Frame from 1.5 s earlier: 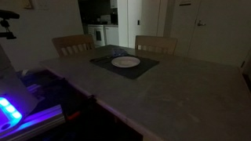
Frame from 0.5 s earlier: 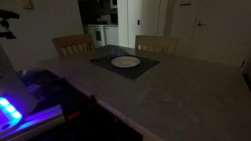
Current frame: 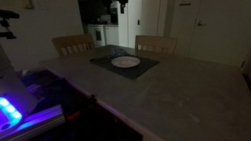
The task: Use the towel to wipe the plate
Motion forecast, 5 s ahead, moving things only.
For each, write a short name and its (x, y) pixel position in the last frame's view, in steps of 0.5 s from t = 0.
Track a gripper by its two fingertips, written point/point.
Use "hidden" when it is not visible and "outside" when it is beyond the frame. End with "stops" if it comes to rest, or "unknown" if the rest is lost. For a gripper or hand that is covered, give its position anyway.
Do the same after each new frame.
blue towel: (119, 52) (119, 52) (119, 52) (119, 52) (119, 52) (119, 52) (119, 52) (119, 52) (119, 52) (119, 49) (122, 41)
gripper: (123, 14)/(110, 15) (124, 20)/(113, 20) (125, 24)/(114, 24) (122, 29)/(111, 29) (120, 38)/(111, 38) (119, 45)/(111, 44) (119, 48)/(111, 47) (118, 50)/(112, 49) (116, 51)/(114, 51) (116, 46)/(115, 46) (120, 36)/(119, 35)

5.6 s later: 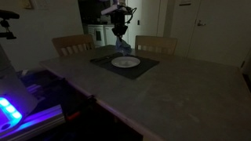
blue towel: (123, 47) (117, 55) (118, 59) (122, 60) (128, 60) (123, 61) (118, 60) (119, 59) (126, 58) (128, 59) (121, 61)
gripper: (121, 41)/(120, 42) (115, 51)/(114, 51) (115, 55)/(115, 56) (121, 58)/(120, 58) (126, 59)/(126, 59) (123, 59)/(122, 59) (112, 57)/(111, 57) (114, 55)/(113, 55) (122, 54)/(122, 54) (127, 58)/(126, 58) (119, 58)/(118, 58)

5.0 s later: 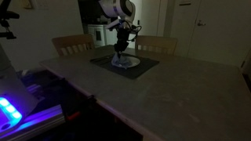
blue towel: (121, 61) (115, 59) (122, 59) (129, 60) (124, 60) (120, 59) (127, 58) (126, 59) (124, 60) (123, 59) (129, 60)
gripper: (119, 58)/(118, 58) (112, 56)/(111, 56) (120, 56)/(119, 56) (127, 60)/(127, 60) (118, 60)/(118, 60) (114, 56)/(114, 56) (124, 55)/(123, 55) (128, 59)/(127, 59) (118, 59)/(117, 59) (118, 56)/(118, 56) (127, 60)/(127, 60)

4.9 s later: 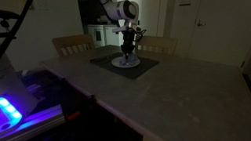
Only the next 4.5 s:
blue towel: (129, 60) (129, 61) (127, 57) (131, 47) (125, 45) (123, 47) (122, 50) (121, 52) stops
gripper: (126, 59)/(126, 59) (127, 62)/(127, 62) (123, 54)/(122, 53) (129, 42)/(128, 42) (123, 40)/(123, 40) (121, 46)/(120, 46) (120, 50)/(119, 50) (119, 50)/(118, 50) (118, 50)/(115, 50) (122, 43)/(115, 43)

